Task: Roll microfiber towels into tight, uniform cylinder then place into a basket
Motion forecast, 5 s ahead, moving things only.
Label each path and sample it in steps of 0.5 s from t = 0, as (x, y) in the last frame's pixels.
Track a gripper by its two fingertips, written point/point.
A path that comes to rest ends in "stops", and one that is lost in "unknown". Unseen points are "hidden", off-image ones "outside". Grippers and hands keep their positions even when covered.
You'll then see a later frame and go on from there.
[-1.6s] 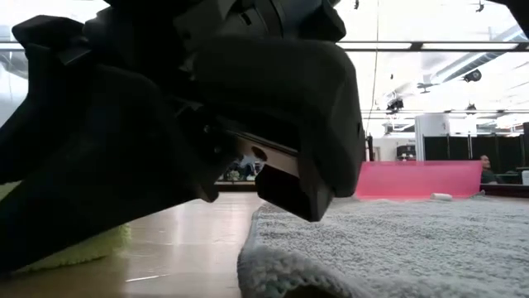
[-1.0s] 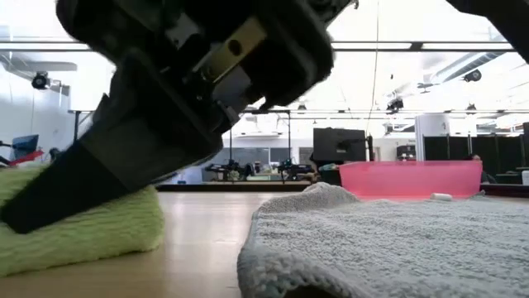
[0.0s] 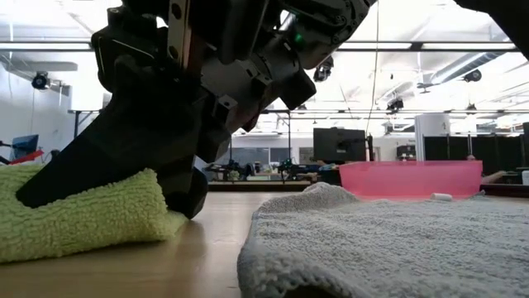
green microfiber towel: (66, 214) (66, 216) (66, 218) (73, 213) (88, 198) (91, 187) (91, 200) (90, 206) (87, 212) stops
robot's right gripper: (41, 264)/(42, 265) (45, 269)/(45, 270) (42, 267)/(43, 268) (53, 203)/(56, 211) (41, 26)/(36, 31) (126, 128)/(121, 119) (128, 179)/(109, 144) (100, 265)/(88, 211) (98, 243)/(97, 236) outside outside

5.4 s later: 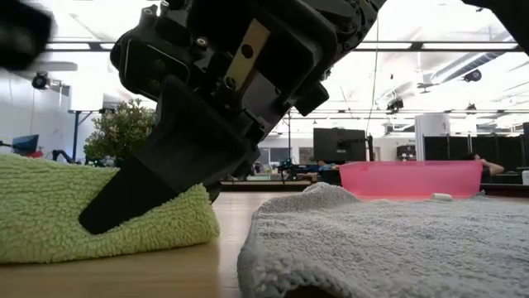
green microfiber towel: (87, 211) (83, 196) (82, 207) (79, 214) (83, 210) (87, 210) (85, 211) (83, 211) (79, 222) stops
gray microfiber towel: (388, 242) (388, 242) (388, 242) (388, 242) (388, 242) (388, 242) (386, 242) (382, 243) (376, 244) stops
robot's right gripper: outside (52, 279)/(53, 280) (29, 285)/(33, 288) (17, 237)/(45, 244) (16, 102)/(50, 106) (86, 180)/(95, 125) (111, 223)/(105, 149) (87, 259)/(92, 200) (70, 273)/(72, 270) outside outside

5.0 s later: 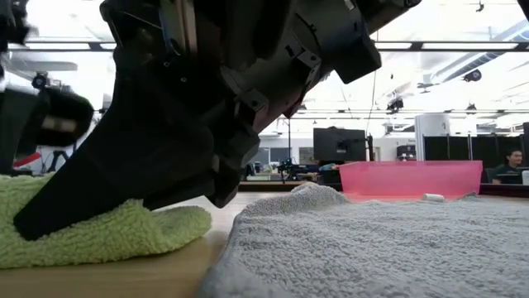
green microfiber towel: (79, 221) (74, 214) (70, 212) (66, 213) (62, 222) (31, 230) (7, 228) hidden hidden hidden hidden
robot's left gripper: outside outside (34, 187)/outside (27, 287)/outside outside outside outside outside outside (22, 220)/(19, 214) (64, 97)/(63, 90)
robot's right gripper: outside (28, 292)/(30, 293) (17, 267)/(24, 270) outside outside/(12, 235) (90, 122)/(141, 161) outside/(41, 46) (6, 35)/(82, 53) outside/(19, 98) (5, 195)/(82, 131) (92, 179)/(113, 150)

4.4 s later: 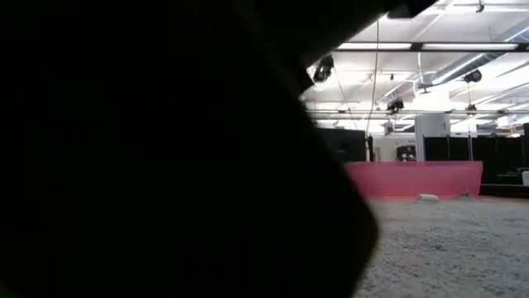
green microfiber towel: hidden hidden hidden (91, 119) (112, 157) (203, 142) (263, 109) (297, 133) (332, 157) (357, 177) (345, 179)
pink plastic basket: (411, 180) (411, 180) (411, 180) (411, 180) (411, 180) (411, 180) (411, 180) (405, 180) (399, 180) (389, 180) (374, 180)
robot's left gripper: outside (73, 122)/(71, 116) (52, 81)/(50, 74) (64, 72)/(41, 34) (135, 5)/outside outside (185, 39)/(177, 28) (200, 48)/(193, 39) (202, 46)/(196, 38) (202, 60)/(197, 53) (203, 62)/(198, 55)
robot's right gripper: outside/(81, 136) (79, 190)/(112, 146) (108, 157)/(110, 155) (100, 161)/(101, 160) (124, 179)/(125, 178) (212, 155)/(213, 155) (269, 117)/(269, 117) (350, 127)/(350, 127) (379, 161)/(380, 160) (361, 195)/(363, 194) (340, 191)/(345, 189)

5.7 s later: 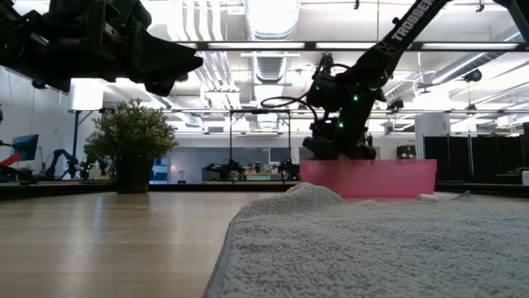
green microfiber towel: (335, 178) (326, 174) (318, 170) (326, 173) (318, 171) (319, 174) (320, 178) (321, 181) (313, 182) (305, 183) (305, 183)
pink plastic basket: (369, 180) (365, 180) (362, 180) (362, 180) (362, 180) (361, 179) (359, 179) (358, 179) (354, 179) stops
robot's right gripper: (320, 186)/(329, 186) (302, 180)/(316, 185) (298, 169)/(312, 175) (310, 178)/(323, 181) (297, 169)/(311, 177) (306, 173)/(319, 180) (307, 174)/(321, 180) (318, 184)/(340, 184) (290, 163)/(316, 179) (283, 162)/(307, 178) (290, 164)/(314, 180)

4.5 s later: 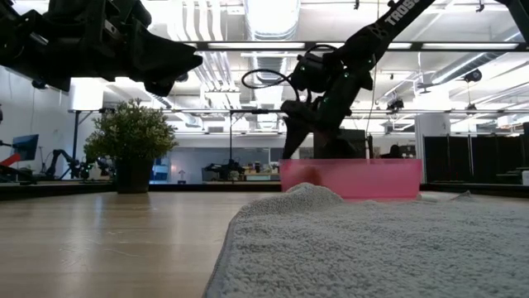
green microfiber towel: (305, 183) (305, 183) (304, 183) (304, 183) (304, 184) (322, 186) (313, 175) (306, 185) (307, 185) (308, 185) (330, 185)
pink plastic basket: (350, 179) (350, 179) (350, 179) (350, 179) (347, 179) (362, 181) (354, 170) (349, 180) (349, 180) (350, 180) (369, 180)
robot's left gripper: (202, 60)/(197, 53) (202, 60)/(197, 53) (203, 58)/(198, 51) (205, 61)/(200, 54) (205, 66)/(201, 59) (204, 64)/(200, 57) (205, 64)/(200, 58) (207, 69)/(203, 63) (246, 145)/(247, 145) (289, 169)/(289, 169) (313, 156)/(313, 156)
robot's right gripper: (283, 162)/(307, 178) (290, 164)/(314, 180) (293, 113)/(312, 128) (253, 157)/(264, 159) (304, 193)/(304, 193) (360, 193)/(360, 193) (368, 172)/(368, 172) (361, 126)/(361, 126) (329, 117)/(329, 117) (346, 111)/(346, 111) (359, 128)/(359, 128)

